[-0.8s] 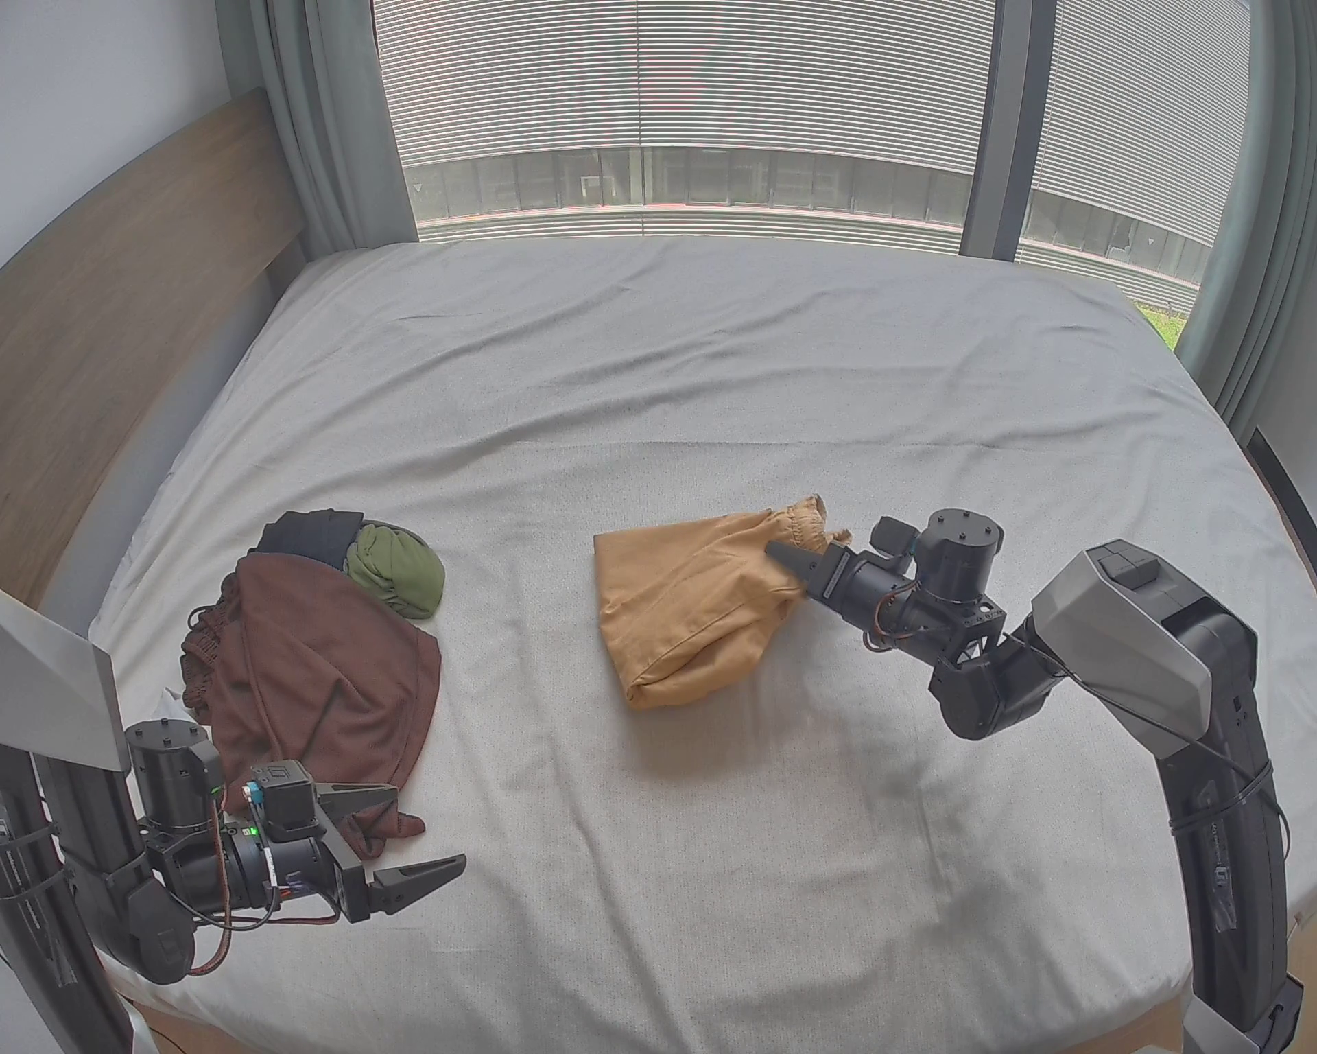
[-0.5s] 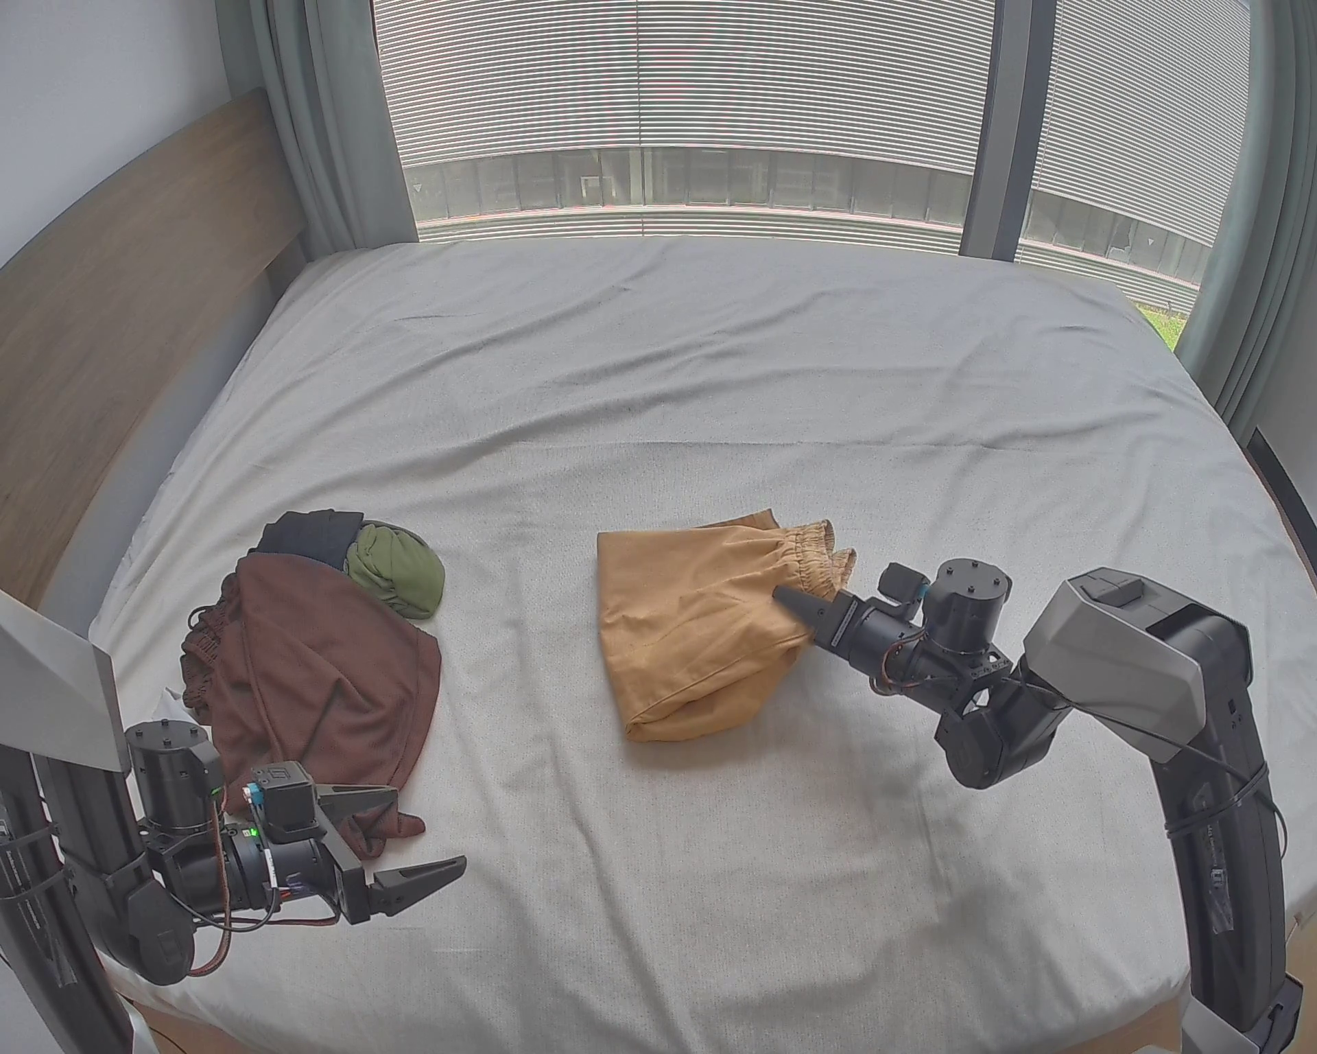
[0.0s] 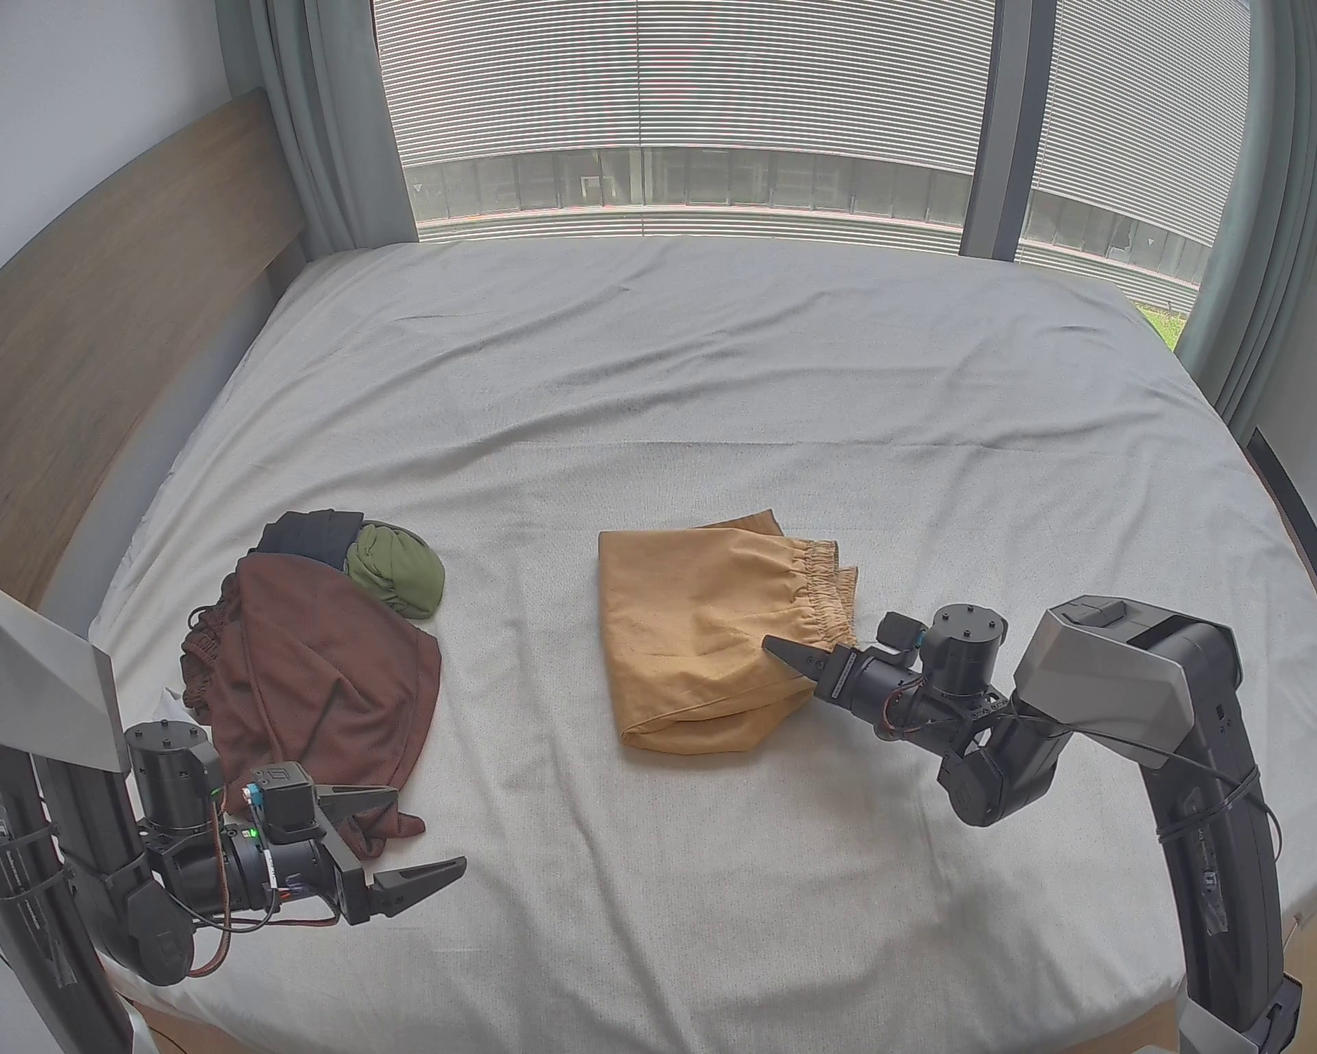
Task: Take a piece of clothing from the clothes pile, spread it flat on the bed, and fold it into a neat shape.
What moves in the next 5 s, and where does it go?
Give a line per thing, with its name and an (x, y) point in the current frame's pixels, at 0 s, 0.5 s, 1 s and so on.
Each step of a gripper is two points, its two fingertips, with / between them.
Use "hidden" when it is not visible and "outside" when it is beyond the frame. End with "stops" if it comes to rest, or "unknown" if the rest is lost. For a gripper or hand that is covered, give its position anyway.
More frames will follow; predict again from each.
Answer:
robot's left gripper: (396, 793)/(460, 862) (395, 791)/(459, 860) (392, 787)/(456, 855) (387, 787)/(449, 854) (397, 798)/(455, 871) (411, 757)/(467, 856) (339, 733)/(385, 879) (243, 923)/outside (172, 947)/outside (142, 916)/(228, 1031) (79, 882)/(164, 954)
robot's right gripper: (770, 635)/(800, 648) (790, 712)/(841, 724) (766, 622)/(816, 635) (757, 612)/(806, 630) (762, 643)/(813, 659) (852, 541)/(902, 556) (1106, 585)/(1131, 559) (1243, 769)/(1255, 700) (1263, 850)/(1308, 799) (1266, 843)/outside (1266, 854)/outside

